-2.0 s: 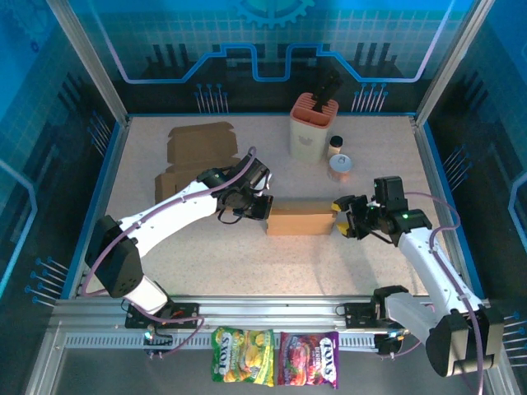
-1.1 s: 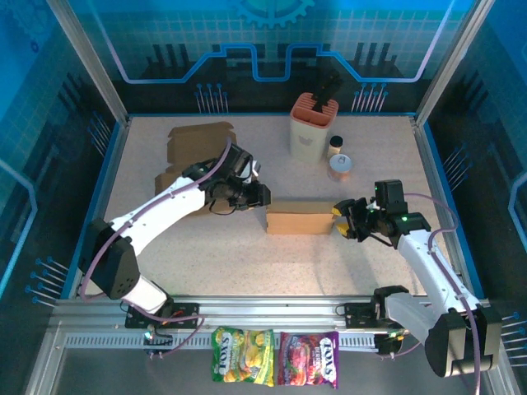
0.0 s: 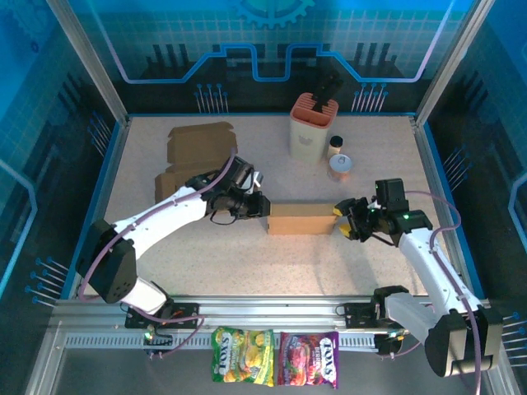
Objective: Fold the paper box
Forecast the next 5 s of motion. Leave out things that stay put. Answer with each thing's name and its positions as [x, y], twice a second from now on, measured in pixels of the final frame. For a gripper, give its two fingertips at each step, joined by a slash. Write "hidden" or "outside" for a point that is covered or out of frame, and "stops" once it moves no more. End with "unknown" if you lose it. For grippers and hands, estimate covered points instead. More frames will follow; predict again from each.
closed brown cardboard box: [301, 219] [305, 228] [305, 228] [331, 222] [358, 216] [365, 214] stops
brown cardboard box blank with flaps: [205, 173] [205, 173] [205, 173] [205, 173] [205, 173] [205, 173] [205, 173] [221, 185] [233, 197] stops
robot's left gripper: [264, 214]/[269, 214] [266, 245]/[271, 245] [260, 235]/[272, 232] [281, 231]/[286, 229] [326, 224]/[330, 222] [303, 216]/[311, 211] [199, 187]/[205, 182] [224, 219]/[227, 215] [242, 217]/[247, 210] [199, 197]/[204, 190] [201, 197]/[206, 192]
robot's right gripper: [335, 211]/[340, 225] [340, 217]/[347, 233] [339, 220]/[351, 233] [337, 209]/[349, 220] [340, 205]/[353, 216] [340, 200]/[354, 211] [305, 199]/[319, 207] [295, 199]/[307, 208] [290, 205]/[299, 217] [285, 202]/[291, 214] [283, 200]/[288, 210]

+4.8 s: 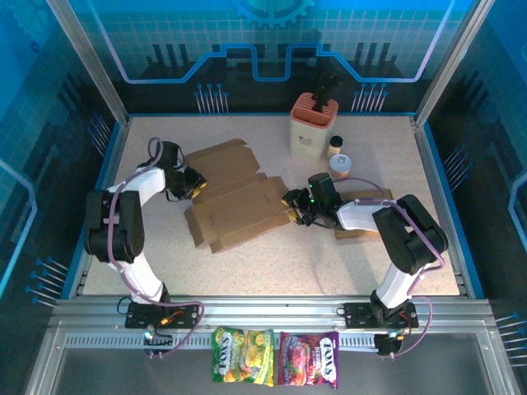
brown cardboard box blank with flaps: [233, 197] [234, 195] [233, 187] [233, 177] [233, 177] [238, 177] [246, 175] [248, 174] [251, 172] [253, 170] [262, 174]
robot's left gripper: [199, 190]/[204, 185] [203, 199]/[208, 194] [206, 195]/[213, 191] [234, 202]/[247, 211] [229, 208]/[237, 217] [237, 211]/[237, 211] [244, 201]/[244, 202] [243, 199]/[244, 200] [242, 199]/[242, 200] [236, 188]/[247, 197] [188, 146]/[203, 145]
robot's right gripper: [284, 201]/[289, 212] [283, 199]/[288, 208] [286, 199]/[287, 199] [284, 171]/[284, 172] [290, 171]/[291, 171] [295, 161]/[302, 173] [271, 167]/[283, 181] [263, 170]/[268, 176] [264, 175]/[267, 179] [265, 176]/[265, 176] [273, 156]/[273, 157]

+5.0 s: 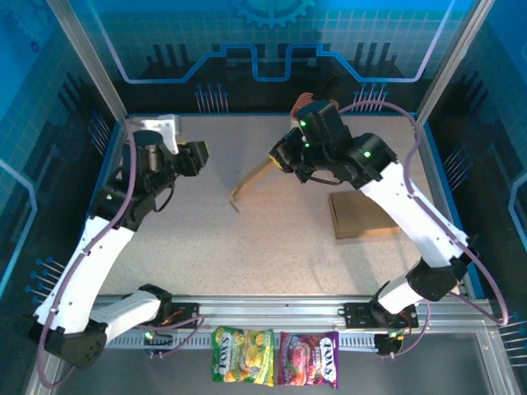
brown cardboard box blank with flaps: [262, 174] [272, 213] [268, 225] [266, 219] [265, 215] [265, 212] [267, 212] [269, 211] [272, 207] stops
robot's left gripper: [189, 146]/[204, 145] [195, 168]/[205, 162] [211, 185]/[221, 180] [215, 199]/[226, 193] [223, 194]/[232, 187] [206, 189]/[218, 183] [194, 216]/[203, 211] [205, 233]/[215, 230] [214, 228]/[224, 226] [221, 210]/[230, 210] [223, 217]/[231, 217]
robot's right gripper: [273, 157]/[273, 157] [251, 164]/[252, 165] [248, 183]/[248, 184] [247, 178]/[247, 179] [248, 176]/[248, 176] [247, 175]/[247, 175] [248, 183]/[248, 184] [249, 183]/[250, 184] [250, 179]/[250, 179] stops

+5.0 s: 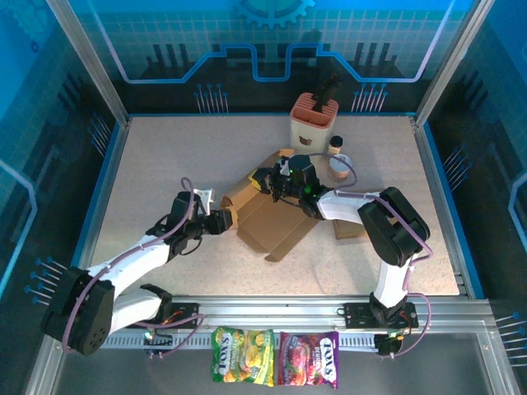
brown cardboard box blank with flaps: [273, 206] [272, 209] [272, 211] [274, 209] [277, 205] [278, 203] [278, 201] [278, 199] [269, 196] [262, 183] [262, 156]
robot's left gripper: [223, 217]/[232, 217] [228, 219]/[236, 220] [227, 216]/[235, 217] [230, 211]/[237, 211] [233, 207]/[239, 206] [236, 202]/[237, 202] [237, 201]/[238, 201] [236, 197]/[237, 197] [223, 192]/[224, 192] [218, 179]/[219, 179] [220, 161]/[220, 161]
robot's right gripper: [250, 177]/[250, 178] [250, 179]/[250, 179] [251, 182]/[251, 182] [252, 179]/[252, 180] [254, 177]/[254, 177] [257, 174]/[257, 174] [258, 173]/[258, 173] [256, 174]/[259, 187] [283, 149]/[291, 166] [295, 126]/[306, 140] [316, 118]/[324, 126]

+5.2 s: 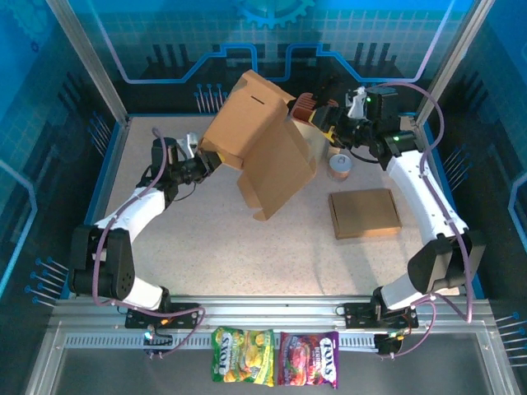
brown cardboard box blank with flaps: [262, 146] [262, 146] [262, 146] [262, 147] [266, 152] [266, 157] [265, 163] [264, 168] [263, 174] [264, 180] [265, 186]
robot's left gripper: [223, 159]/[224, 159] [226, 160]/[226, 159] [226, 160]/[227, 160] [227, 163]/[227, 162] [232, 160]/[232, 160] [233, 164]/[233, 164] [233, 166]/[233, 166] [233, 169]/[233, 168] [232, 169]/[233, 169] [234, 172]/[234, 171] [233, 179]/[234, 178]
robot's right gripper: [311, 120]/[320, 130] [296, 116]/[304, 128] [283, 113]/[291, 124] [280, 116]/[289, 126] [315, 82]/[321, 87] [297, 95]/[303, 98] [286, 105]/[291, 106] [275, 119]/[282, 118] [270, 128]/[281, 121] [277, 129]/[284, 123] [286, 134]/[287, 133]

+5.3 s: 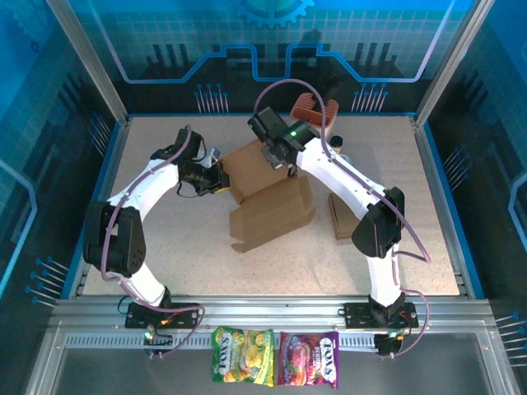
brown cardboard box blank with flaps: [266, 190] [263, 207] [263, 219] [264, 221] [263, 224] [265, 225] [266, 225] [268, 222] [269, 219] [267, 217] [265, 216]
robot's left gripper: [230, 187]/[230, 187] [226, 207]/[228, 207] [225, 210]/[230, 209] [225, 213]/[228, 212] [224, 214]/[225, 214] [219, 216]/[227, 215] [226, 217]/[230, 217] [228, 215]/[231, 214] [231, 215]/[233, 215] [232, 208]/[245, 206] [232, 200]/[247, 197]
robot's right gripper: [285, 150]/[285, 150] [284, 180]/[284, 180] [284, 189]/[285, 189] [285, 192]/[286, 192] [284, 193]/[284, 193] [282, 196]/[283, 196] [287, 199]/[289, 198] [289, 202]/[294, 200] [292, 202]/[293, 202] [295, 204]/[295, 203] [296, 207]/[297, 207]

